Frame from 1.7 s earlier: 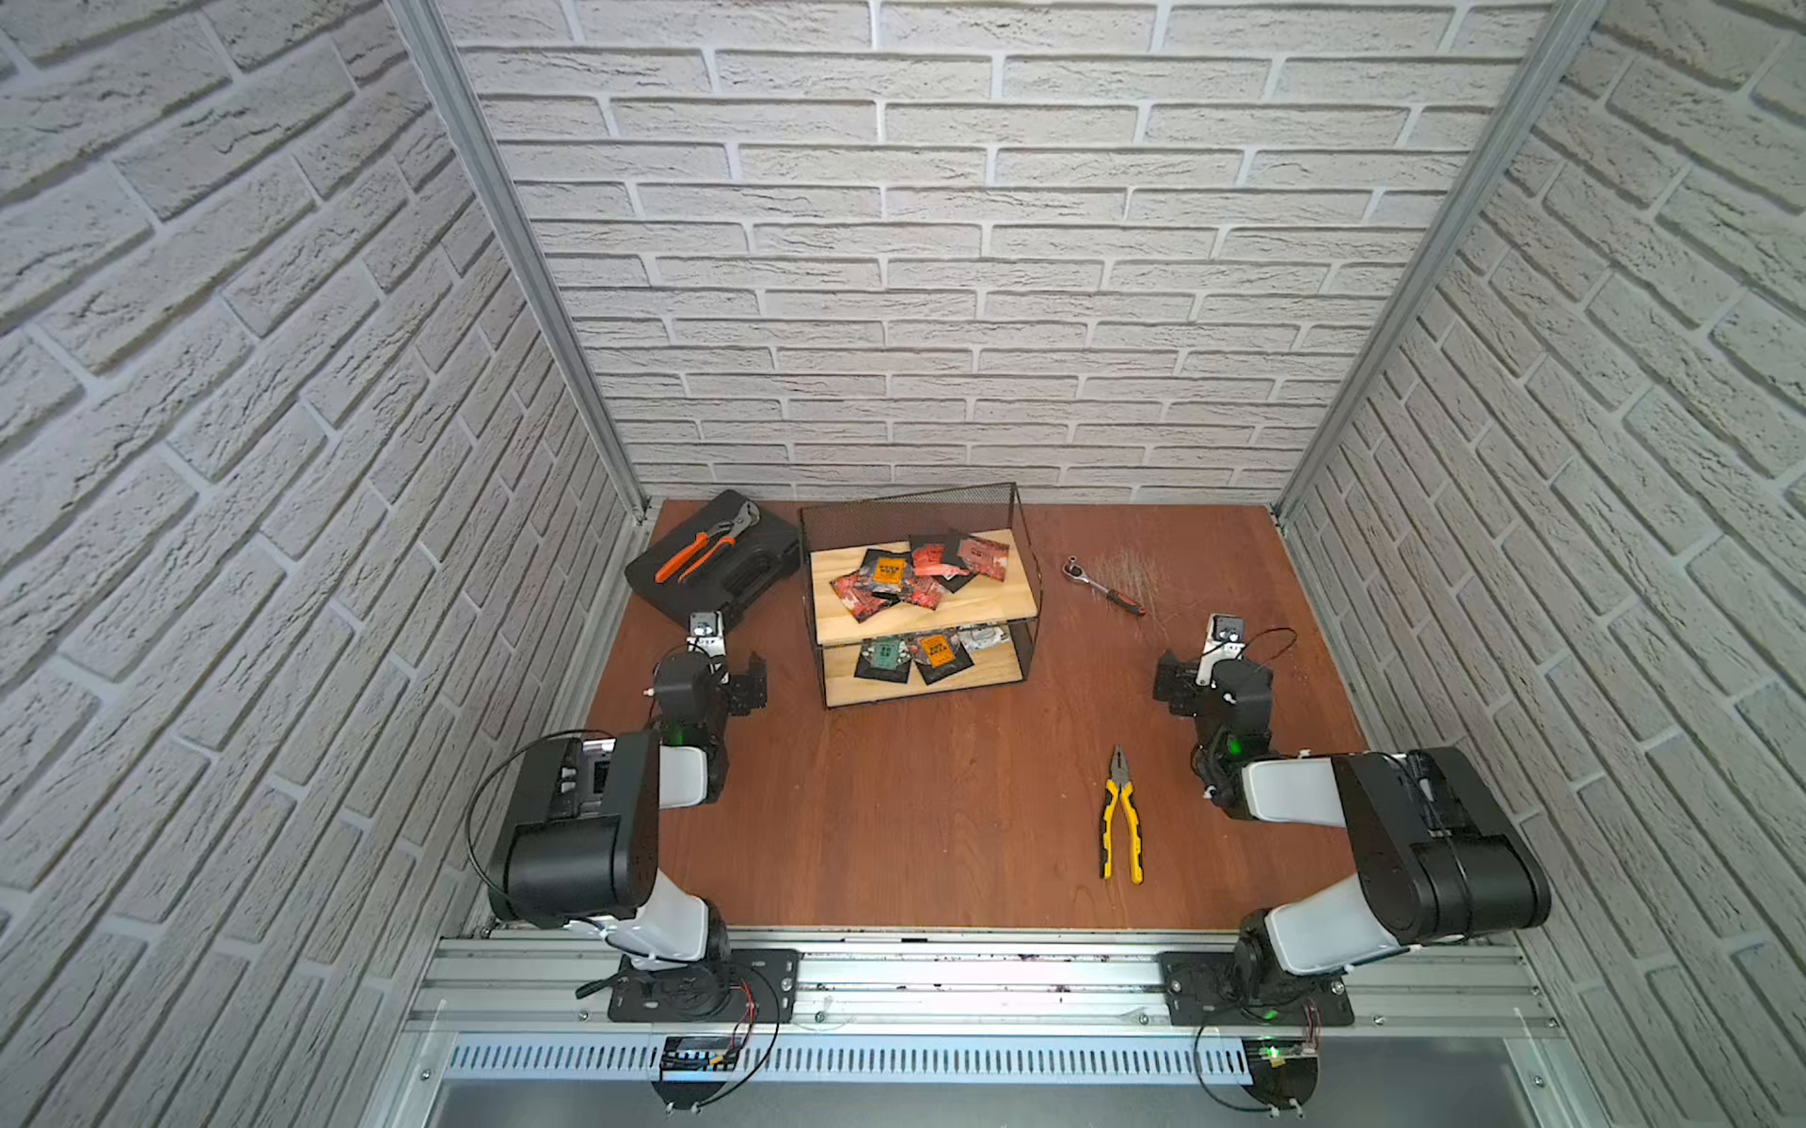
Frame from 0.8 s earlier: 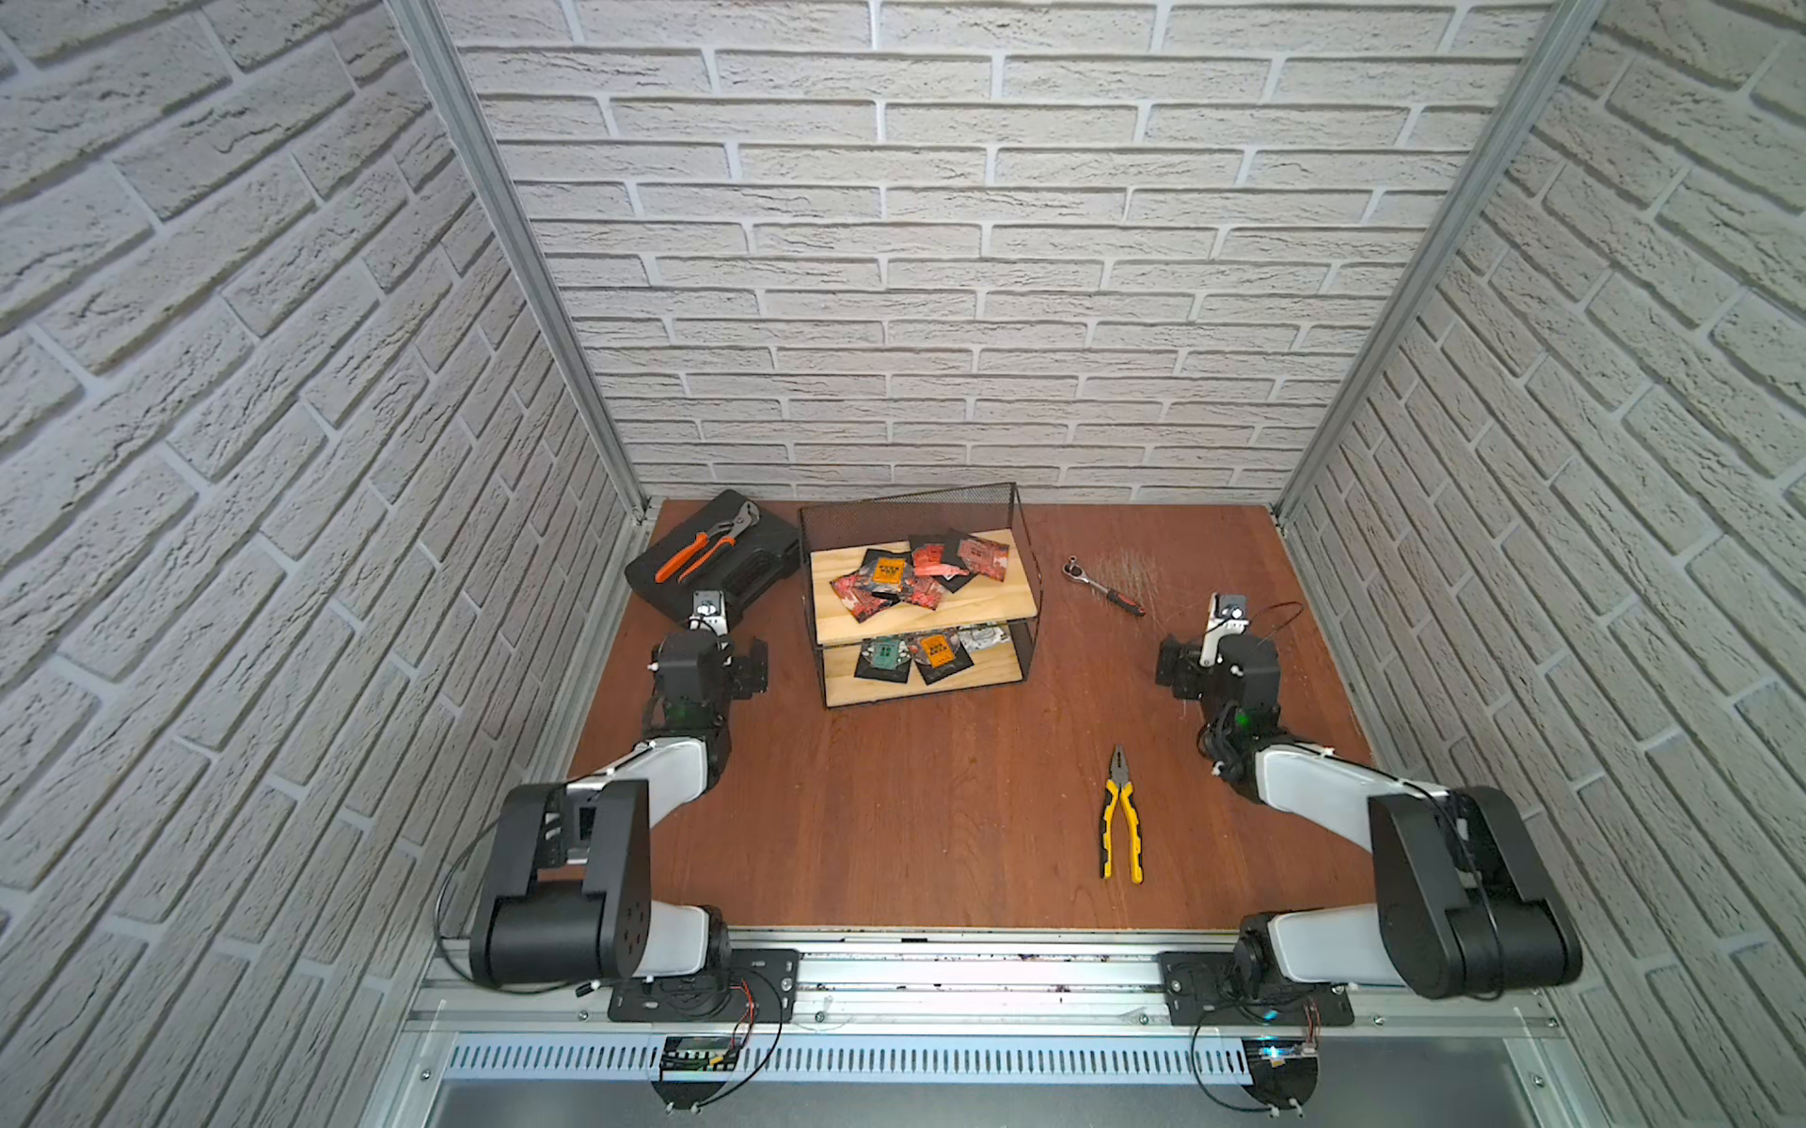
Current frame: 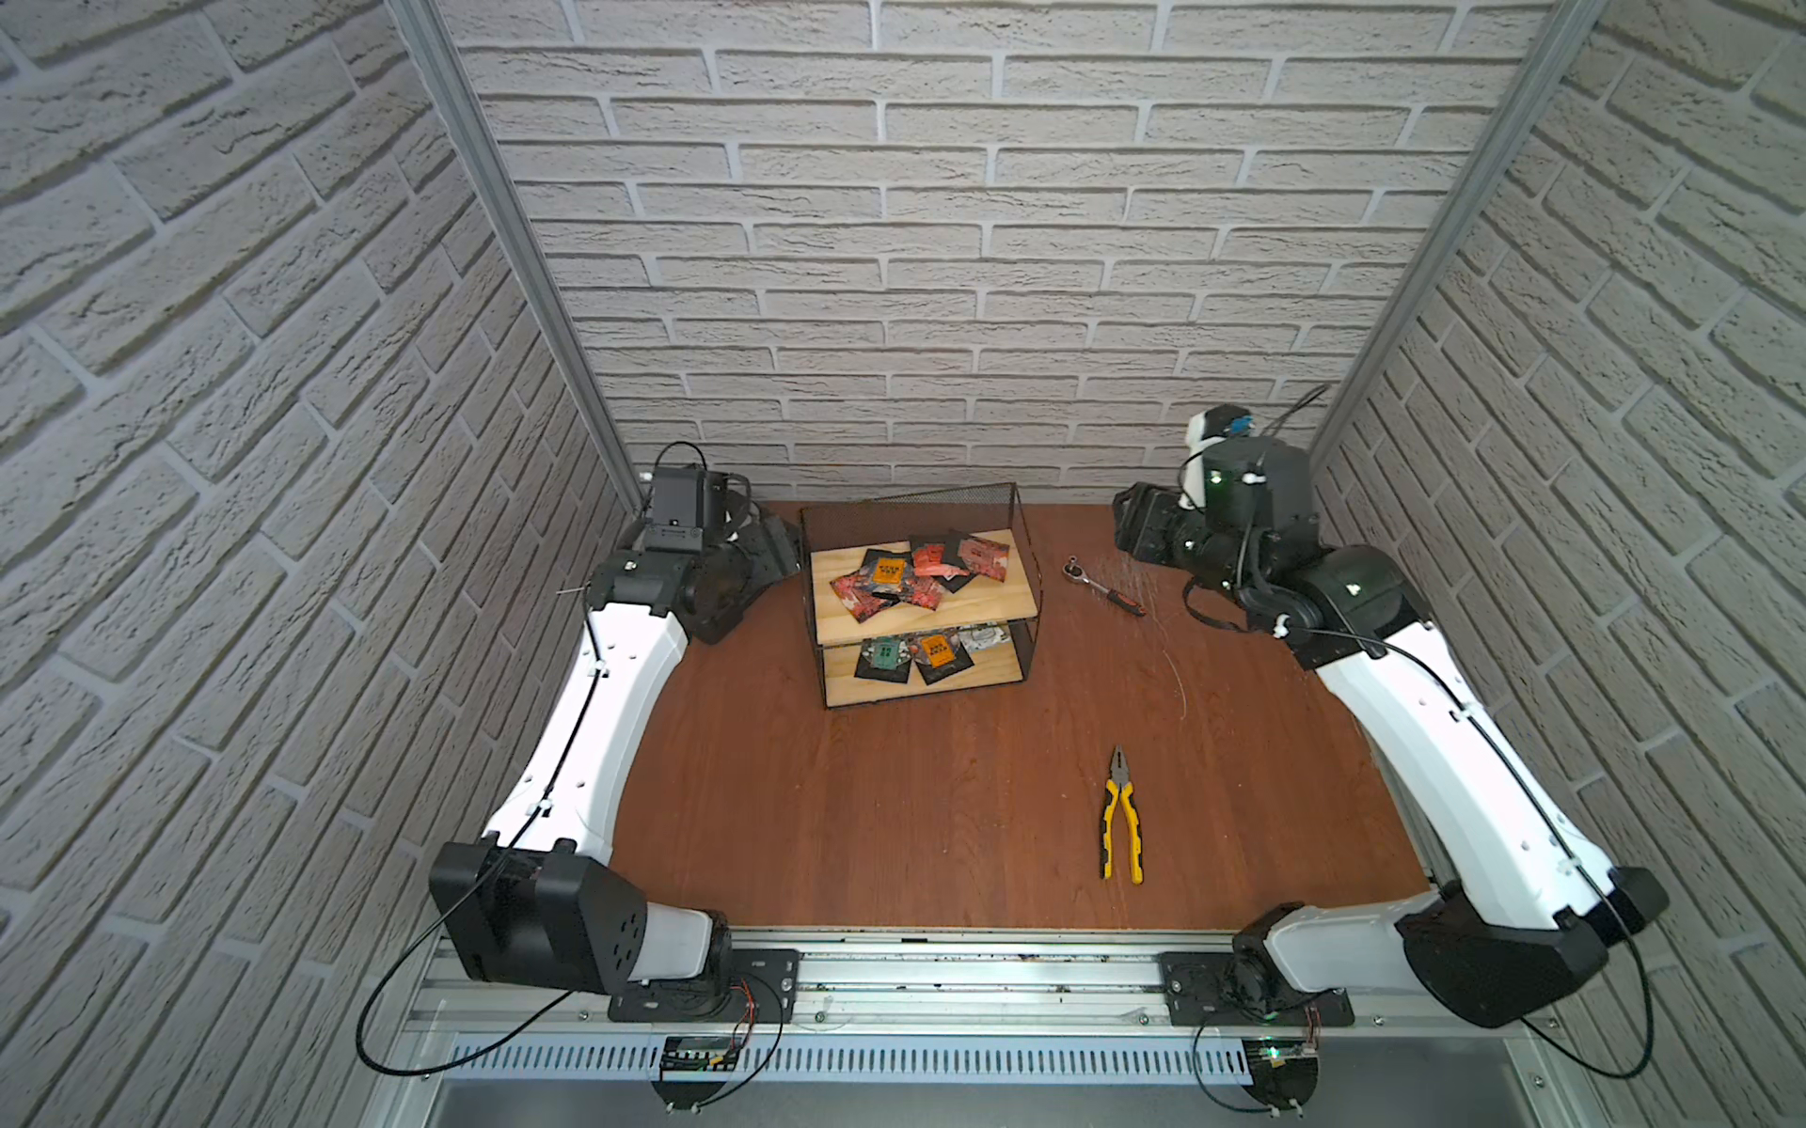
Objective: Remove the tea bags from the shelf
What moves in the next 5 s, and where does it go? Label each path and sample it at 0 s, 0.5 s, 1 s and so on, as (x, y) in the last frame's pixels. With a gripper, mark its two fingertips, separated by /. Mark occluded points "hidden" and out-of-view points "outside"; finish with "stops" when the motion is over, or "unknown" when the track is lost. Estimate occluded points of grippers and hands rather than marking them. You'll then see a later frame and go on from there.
red patterned tea bag: (926, 589) (926, 589) (926, 589) (926, 589) (926, 589) (927, 588) (928, 585) (930, 582) (941, 582) (966, 584) (1007, 647)
left gripper: (787, 522)/(799, 558) (805, 540)/(815, 578) (819, 553)/(827, 592) (823, 553)/(829, 591) (827, 553)/(832, 588) stops
right gripper: (1118, 496)/(1118, 536) (1028, 550)/(1038, 585) (958, 594)/(976, 628) (946, 599)/(966, 639) (940, 592)/(956, 629) (934, 594)/(946, 623) (934, 594)/(943, 613) (940, 590)/(944, 600) (946, 585)/(949, 594) (965, 585)/(967, 593) (1013, 643)/(1016, 650)

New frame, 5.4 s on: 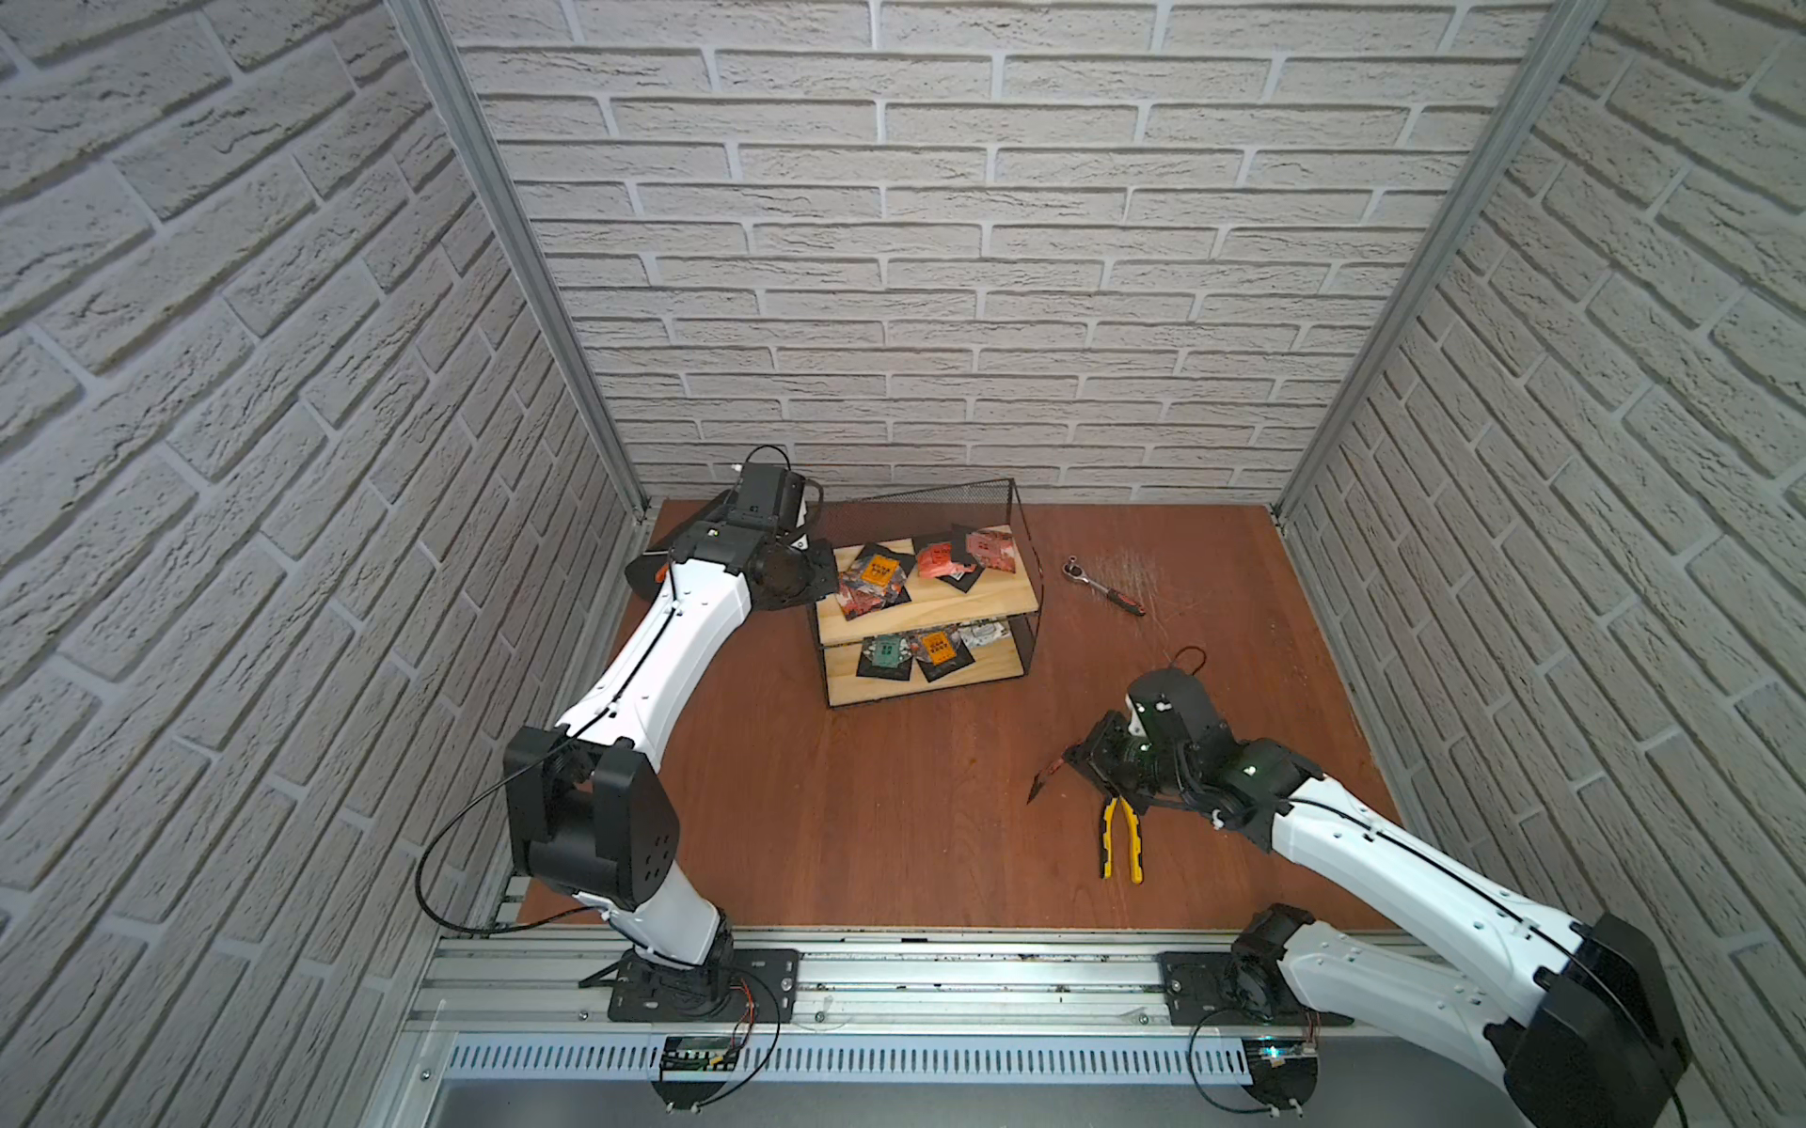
red patterned tea bag: (988, 547) (988, 547) (988, 547) (988, 547) (988, 547) hidden hidden hidden (985, 537) (997, 547) (1036, 676)
right gripper: (1070, 756)/(1072, 761) (1058, 773)/(1061, 781) (1042, 684)/(1050, 715) (1000, 571)/(1007, 614) (940, 533)/(951, 567) (937, 538)/(948, 572) (944, 543)/(953, 568) (952, 546)/(957, 559) (959, 536)/(964, 545) (989, 556)/(992, 567) (1032, 690)/(1038, 700)

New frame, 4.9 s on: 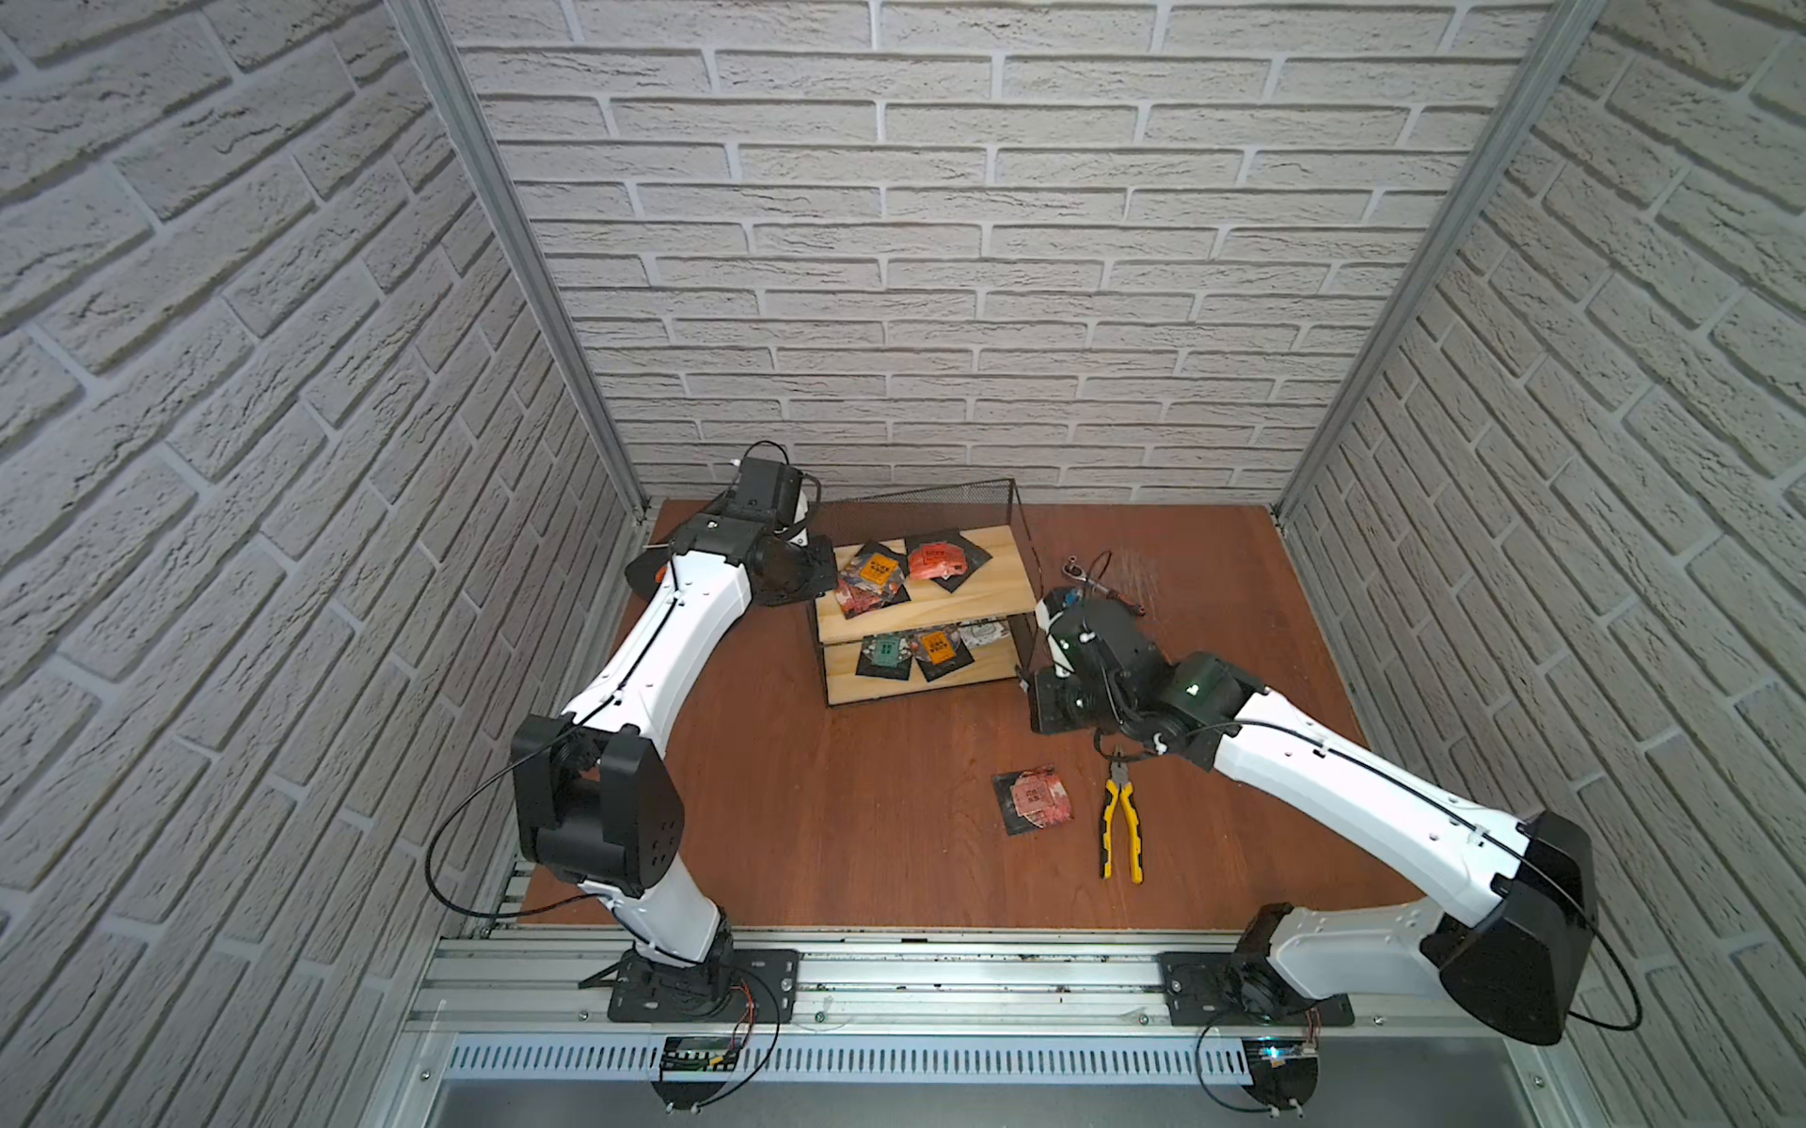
red patterned tea bag: (1030, 654) (1054, 737) (1067, 770) stops
right gripper: (1030, 674)/(1036, 682) (1038, 734)/(1044, 747) (1029, 725)/(1038, 761) (983, 621)/(995, 677) (910, 554)/(924, 604) (900, 547)/(911, 592) (901, 548)/(912, 592) (909, 556)/(917, 587) (914, 570)/(917, 584) (917, 567)/(920, 578) (929, 562)/(932, 573)

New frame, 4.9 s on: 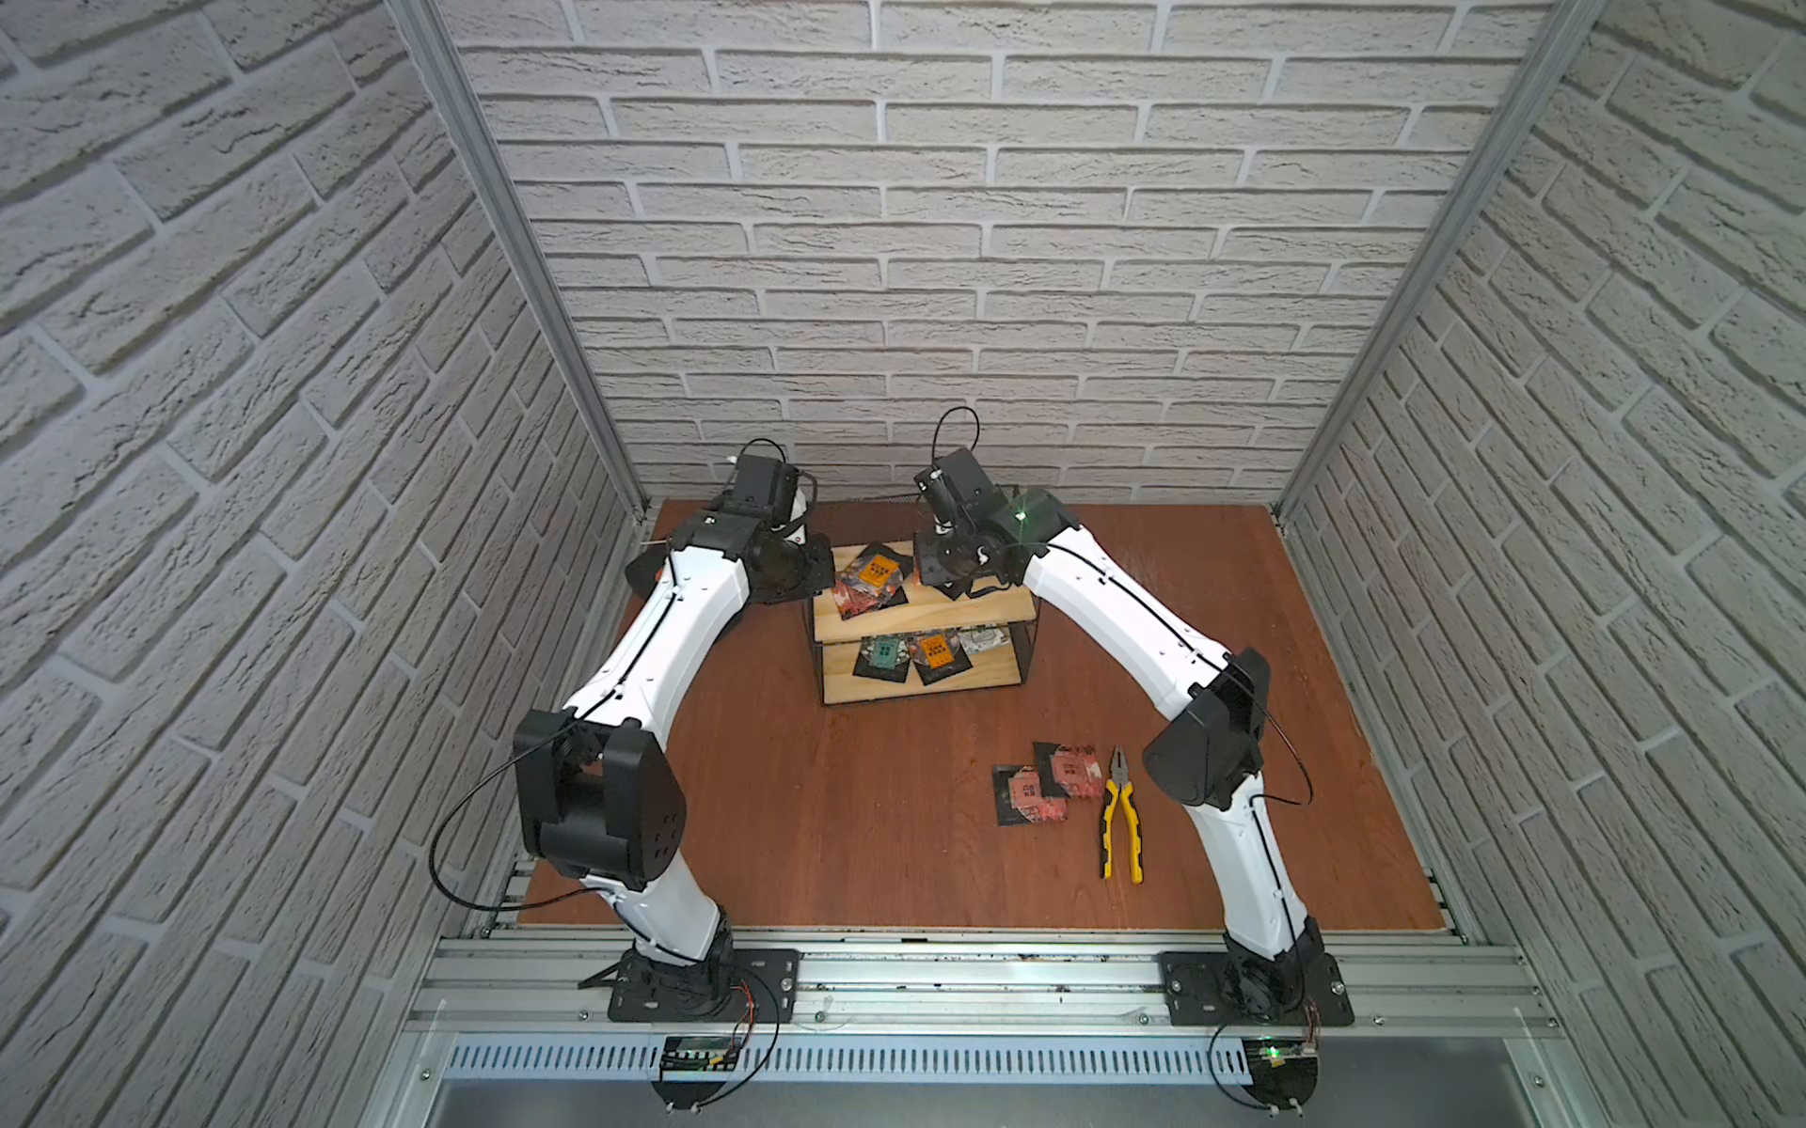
bright red tea bag: (940, 558) (951, 564) (1044, 733) (1052, 780) (1053, 809) stops
right gripper: (923, 561)/(926, 572) (957, 564)/(959, 575) (1047, 733)/(1050, 744) (1049, 773)/(1054, 785) (1054, 775)/(1064, 809) (1010, 648)/(1022, 702) (931, 561)/(943, 613) (923, 545)/(935, 591) (928, 556)/(937, 587) (942, 566)/(945, 579) (968, 555)/(971, 566)

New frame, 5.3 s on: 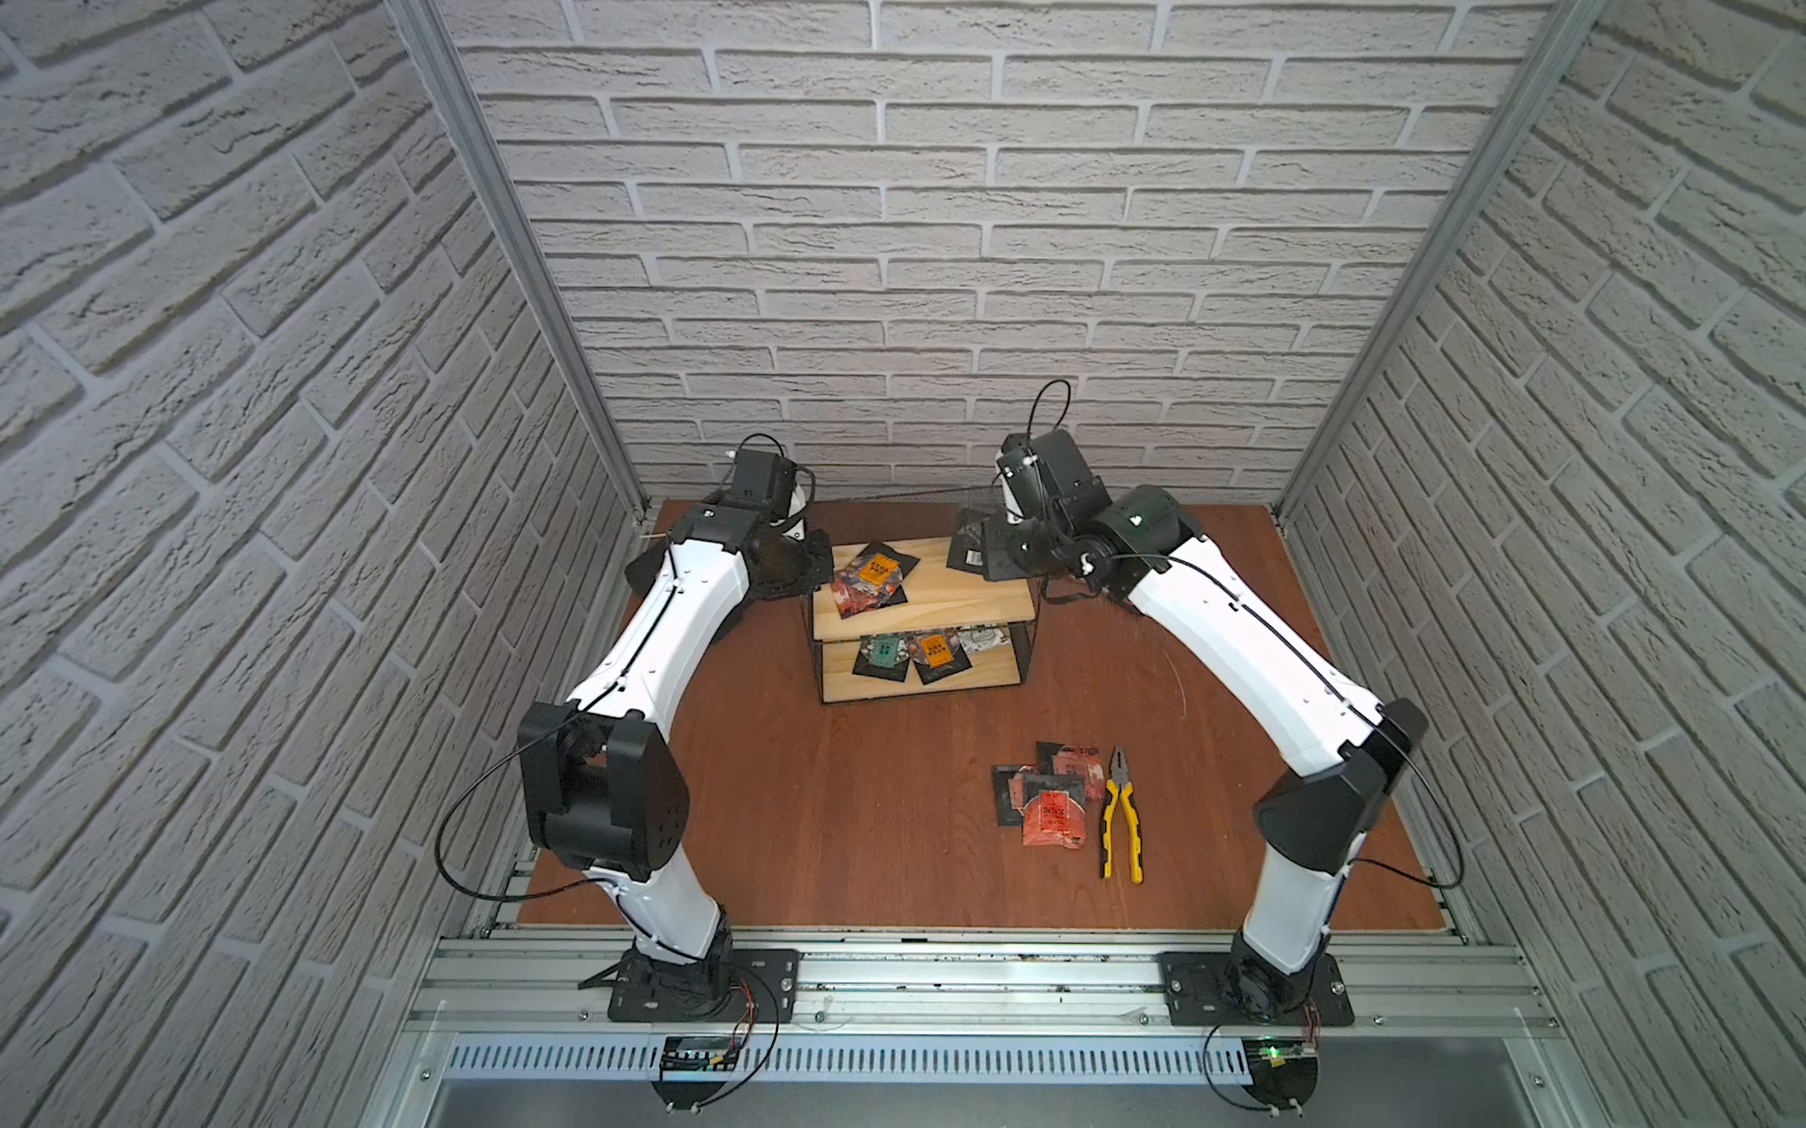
black tea bag: (976, 544) (1047, 695) (1070, 765) stops
orange and black tea bag: (878, 572) (878, 572) (878, 572) (878, 572) (878, 572) (878, 572) (879, 572) (887, 569) (903, 564) (914, 553) (925, 542)
red patterned tea bag: (866, 592) (866, 592) (866, 592) (866, 592) (866, 592) (866, 592) (868, 590) (879, 588) (903, 587) stops
right gripper: (985, 547)/(988, 558) (1052, 696)/(1055, 707) (1059, 757)/(1065, 777) (1039, 704)/(1049, 749) (939, 610)/(952, 662) (866, 567)/(883, 617) (862, 552)/(878, 598) (874, 560)/(885, 593) (892, 570)/(895, 581) (912, 559)/(915, 570) (933, 548)/(936, 559)

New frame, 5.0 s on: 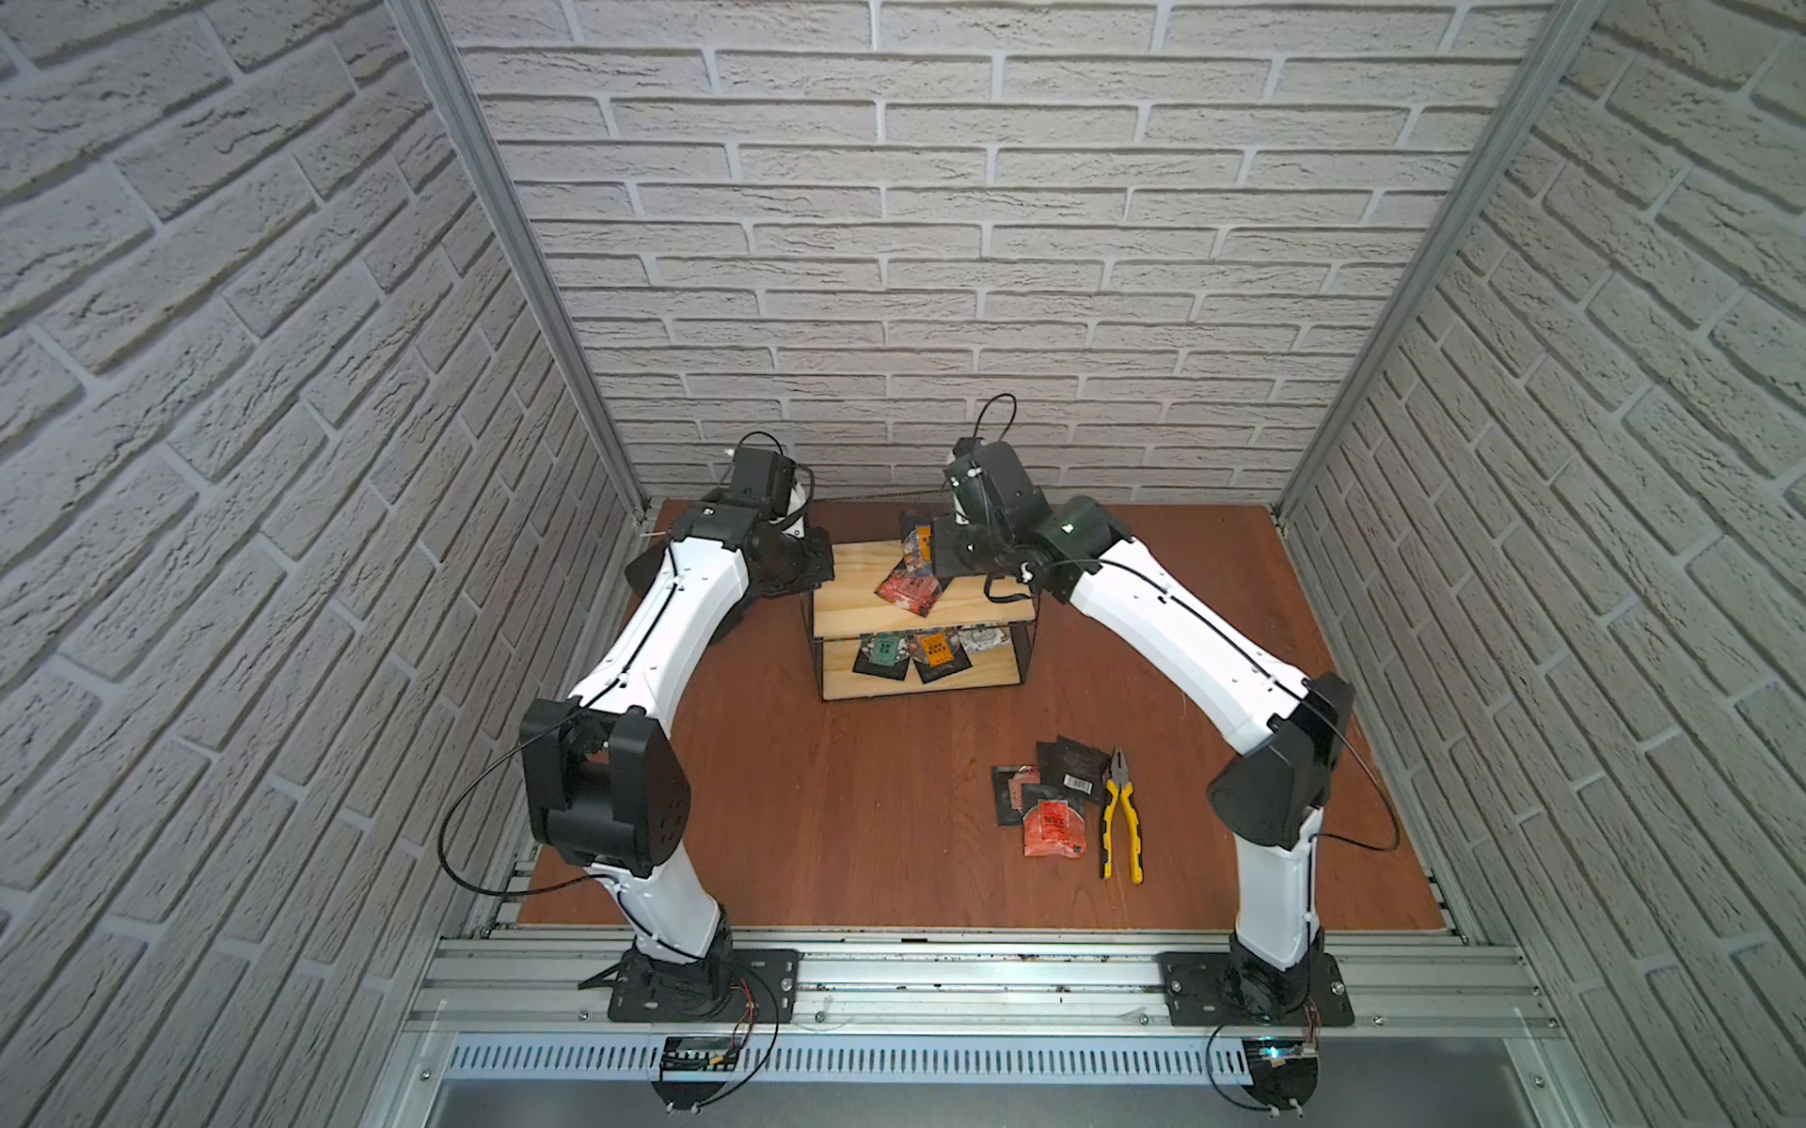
orange and black tea bag: (926, 541) (1023, 678) (1064, 751) stops
right gripper: (934, 547)/(937, 558) (1029, 678)/(1032, 689) (1062, 746)/(1065, 757) (1063, 738)/(1067, 765) (1068, 726)/(1072, 771) (1068, 686)/(1073, 739) (1012, 623)/(1020, 676) (901, 573)/(914, 624) (885, 561)/(897, 606) (902, 568)/(910, 598) (911, 572)/(917, 592)

